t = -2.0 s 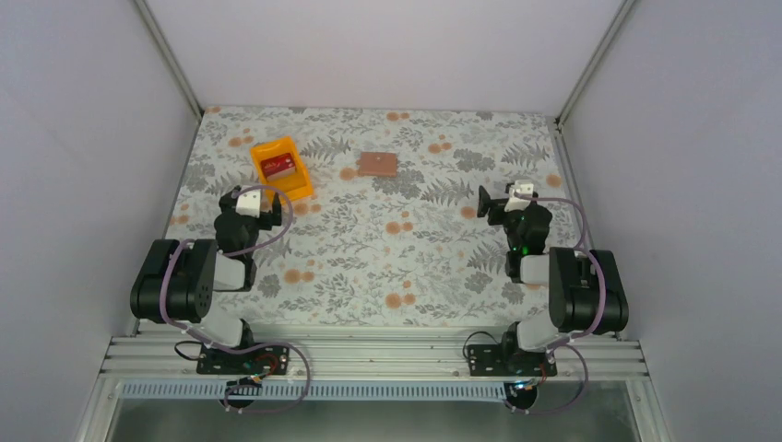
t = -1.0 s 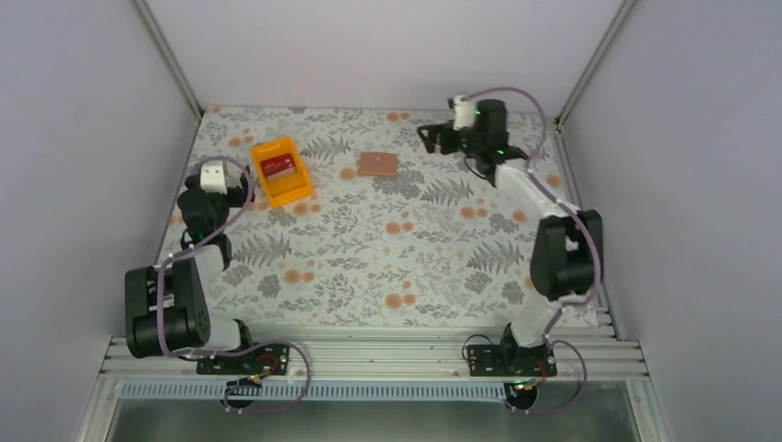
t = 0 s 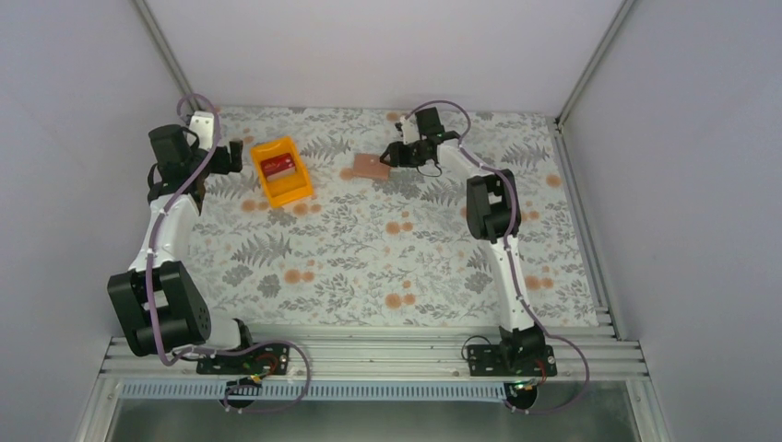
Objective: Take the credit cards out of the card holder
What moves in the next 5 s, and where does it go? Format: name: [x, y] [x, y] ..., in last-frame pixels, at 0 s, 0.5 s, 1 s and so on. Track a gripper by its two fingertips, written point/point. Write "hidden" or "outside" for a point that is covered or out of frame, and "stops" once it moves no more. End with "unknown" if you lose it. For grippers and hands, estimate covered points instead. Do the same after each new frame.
salmon-brown card holder: [371, 167] [368, 181] [369, 238] [368, 266] [368, 267] [369, 267] [363, 232] [346, 141] [332, 139] stops
robot's left gripper: [203, 137]/[243, 141] [216, 143]/[252, 148] [307, 175]/[328, 190] [307, 171]/[328, 192] [268, 159]/[294, 180] [267, 158]/[293, 179] [267, 149]/[293, 171] [312, 136]/[327, 157] [327, 139]/[334, 149] [326, 141]/[328, 143] [322, 144]/[325, 147]
robot's right gripper: [380, 160]/[390, 161] [383, 170]/[383, 170] [397, 231]/[397, 231] [375, 219]/[394, 215] [351, 271]/[372, 250] [361, 260]/[368, 254] [359, 216]/[366, 214] [347, 124]/[353, 125] [334, 125]/[339, 125] [341, 124]/[365, 117] [352, 141]/[370, 125]

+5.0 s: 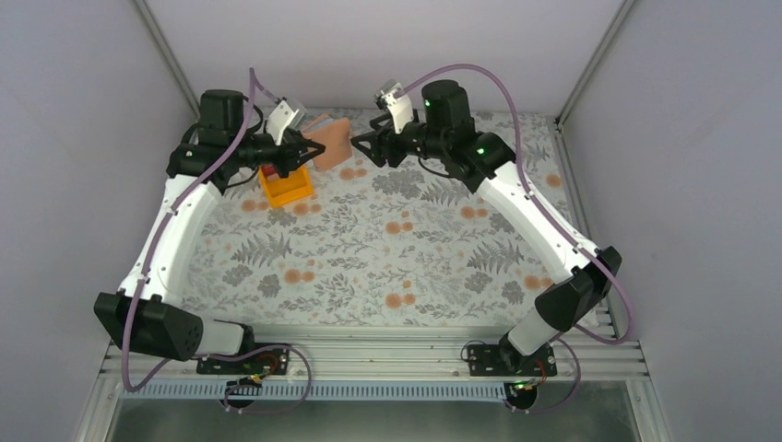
salmon-brown card holder: [328, 143] [330, 157] [331, 172] [334, 177] [346, 156] [344, 144] [336, 129] [329, 129] [325, 126] [325, 126] [322, 136]
robot's left gripper: [322, 144]/[324, 147] [324, 156]/[325, 159] [326, 168]/[326, 173] [327, 174]/[328, 179] [310, 136]/[327, 173] [311, 128]/[333, 155] [313, 125]/[336, 149] [311, 125]/[336, 147] [304, 114]/[334, 139] [277, 114]/[305, 133] [294, 124]/[310, 146]
robot's right gripper: [352, 142]/[370, 126] [357, 143]/[368, 132] [342, 181]/[349, 156] [335, 181]/[336, 175] [352, 157]/[354, 155] [351, 144]/[355, 143] [338, 139]/[342, 138] [332, 139]/[336, 138] [327, 138]/[331, 138] [349, 128]/[352, 127] [346, 137]/[349, 134]

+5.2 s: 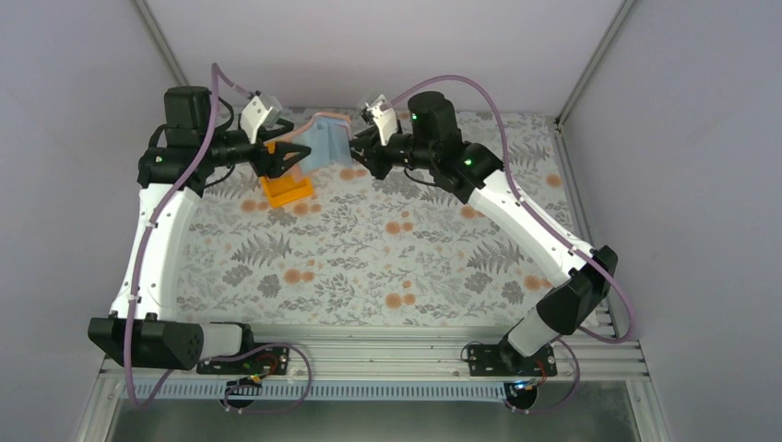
salmon-brown card holder: [320, 142] [321, 138] [329, 125] [322, 129] [318, 131] [320, 131] [317, 132] [313, 135] [312, 140] [318, 153] [321, 160]
robot's left gripper: [294, 126]/[310, 149] [299, 129]/[316, 159] [307, 120]/[331, 148] [299, 117]/[325, 139] [300, 116]/[330, 143] [303, 114]/[332, 140] [310, 117]/[333, 141] [301, 125]/[312, 136] [302, 141]/[303, 142] [307, 155]/[307, 156] [307, 159]/[307, 161]
robot's right gripper: [342, 147]/[345, 145] [340, 143]/[342, 141] [336, 133]/[339, 132] [328, 140]/[331, 139] [325, 142]/[328, 141] [326, 140]/[329, 139] [322, 142]/[326, 142] [329, 142]/[332, 141] [336, 147]/[338, 145] [334, 158]/[346, 142] [352, 177]/[360, 156]

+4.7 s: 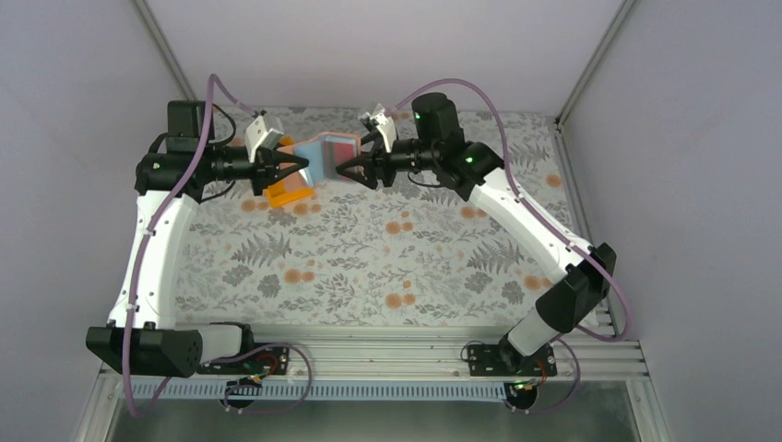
salmon-brown card holder: [321, 160] [321, 160] [321, 160] [320, 160] [321, 159] [323, 150] [376, 157] [372, 168] [343, 158] [329, 166] [324, 167]
red credit card: hidden hidden hidden hidden hidden hidden hidden [362, 172] [332, 162] [317, 172] [310, 174]
robot's left gripper: [307, 159]/[308, 160] [307, 160]/[307, 161] [307, 160]/[308, 162] [307, 159]/[307, 161] [307, 158]/[307, 159] [298, 140]/[310, 167] [282, 138]/[306, 165] [289, 146]/[313, 169] [306, 156]/[326, 176] [311, 162]/[323, 177] [313, 176]/[313, 177]
robot's right gripper: [338, 170]/[348, 152] [359, 171]/[367, 151] [359, 158]/[365, 146] [346, 168]/[353, 155] [340, 168]/[349, 155] [337, 152]/[339, 150] [402, 144]/[406, 143] [385, 168]/[389, 167] [353, 157]/[356, 155] [343, 169]/[345, 167] [353, 164]/[363, 151]

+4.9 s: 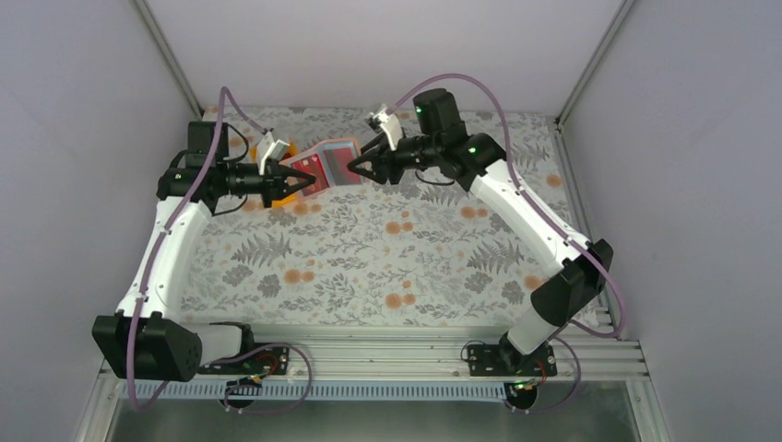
salmon-brown card holder: [325, 167] [318, 164] [317, 172] [319, 180] [319, 181] [319, 183] [322, 180] [324, 177] stops
red credit card: [310, 175] [305, 172] [306, 181] [308, 191] [309, 192] [313, 192] [320, 188] stops
robot's left gripper: [314, 177]/[315, 178] [306, 172]/[306, 172] [312, 185]/[312, 186] [313, 194]/[314, 195] stops
robot's right gripper: [349, 167]/[357, 156] [339, 177]/[343, 161] [320, 187]/[321, 180] [321, 190]/[321, 186] [320, 192]/[320, 190] [321, 190]/[321, 189] [333, 183]/[333, 183] [336, 185]/[337, 180] [338, 183]/[339, 179] [335, 184]/[336, 179] [326, 186]/[327, 181]

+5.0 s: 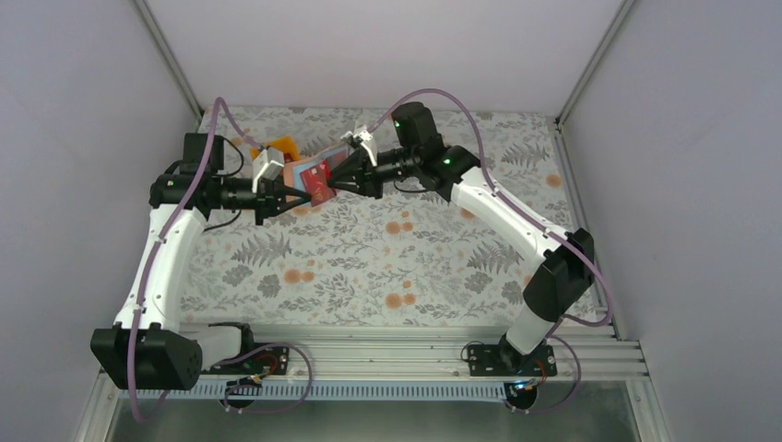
salmon-brown card holder: [319, 175] [319, 180] [320, 181] [317, 179] [329, 189] [357, 225] [354, 240] [355, 246] stops
red credit card: [318, 183] [321, 187] [328, 185] [349, 171] [361, 168] [381, 160] [379, 161] [380, 154] [381, 147] [374, 155] [353, 171]
robot's left gripper: [311, 195]/[311, 196] [311, 195]/[312, 196] [311, 194]/[311, 195] [310, 191]/[310, 191] [313, 198]/[313, 199] [350, 234]/[350, 234] [350, 250]/[350, 250] [339, 251]/[348, 252] [318, 201]/[330, 209] [292, 107]/[314, 147] [268, 133]/[277, 170]
robot's right gripper: [327, 185]/[327, 181] [324, 191]/[324, 190] [328, 191]/[328, 190] [348, 181]/[348, 181] [369, 169]/[369, 169] [384, 165]/[385, 165] [382, 166]/[383, 166] [380, 169]/[380, 169] [385, 150]/[385, 150] [375, 157]/[376, 157] [357, 176]/[358, 176]

